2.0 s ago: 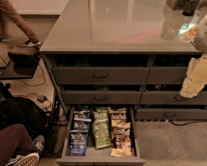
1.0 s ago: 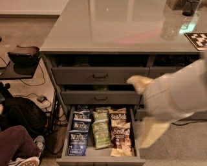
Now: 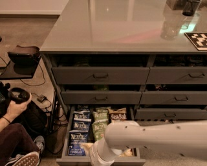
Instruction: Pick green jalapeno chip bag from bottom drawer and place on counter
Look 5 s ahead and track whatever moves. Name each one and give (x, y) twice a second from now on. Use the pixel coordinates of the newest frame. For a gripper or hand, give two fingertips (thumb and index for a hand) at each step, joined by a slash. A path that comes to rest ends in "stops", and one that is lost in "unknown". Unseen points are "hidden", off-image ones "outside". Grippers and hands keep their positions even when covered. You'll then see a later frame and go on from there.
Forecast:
robot gripper: (81, 145)/(89, 165) (78, 143)/(84, 165) (72, 136)/(79, 165) (75, 134)/(80, 165) (82, 125)/(84, 163) (95, 117)/(94, 152) (102, 111)/(102, 143) (105, 106)/(103, 136) (103, 107)/(102, 135) (102, 110)/(100, 136) (104, 112)/(97, 138)
human hand: (16, 97)/(30, 94) (12, 89)/(28, 86) outside outside outside (0, 106)/(6, 103) (0, 107)/(9, 104) outside outside outside outside

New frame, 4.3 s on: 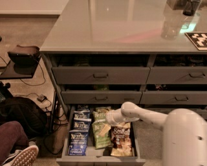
green jalapeno chip bag: (102, 134) (102, 134) (102, 134) (102, 134) (102, 135) (102, 135) (103, 136) (101, 139) (100, 142) stops
green jalapeno chip bag: (101, 123) (101, 123) (101, 123) (101, 123) (101, 123) (101, 123) (101, 123) (99, 124) stops
robot gripper: (101, 109)/(101, 135) (103, 111)/(98, 137) (105, 114)/(97, 140) (105, 117)/(98, 142) (106, 119)/(101, 142) (106, 120)/(102, 143) (106, 121)/(102, 144) (104, 126)/(100, 141) (103, 130)/(100, 139) stops

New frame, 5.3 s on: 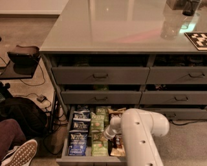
green jalapeno chip bag: (100, 143) (100, 143) (100, 143) (100, 143) (100, 143) (100, 144) (99, 145) (100, 146) (104, 146) (108, 144) (113, 139)
green jalapeno chip bag: (97, 125) (97, 125) (97, 125) (97, 125) (97, 125) (97, 125) (96, 126) (97, 129) stops
robot gripper: (103, 131)/(101, 140) (103, 130)/(101, 143) (103, 127)/(102, 149) (103, 128)/(101, 150) (103, 130)/(100, 151) (102, 132)/(99, 150) (100, 137)/(98, 147) (101, 140)/(100, 147) (106, 139)/(105, 145) (111, 138)/(110, 142) (117, 135)/(116, 139)

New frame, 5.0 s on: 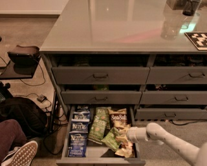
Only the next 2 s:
green jalapeno chip bag: (113, 139) (117, 130) (125, 122) (133, 114) (138, 109)
robot gripper: (117, 135)/(116, 139) (122, 125)/(121, 129) (129, 115)/(128, 119) (138, 108)/(137, 111) (144, 101)/(143, 105)

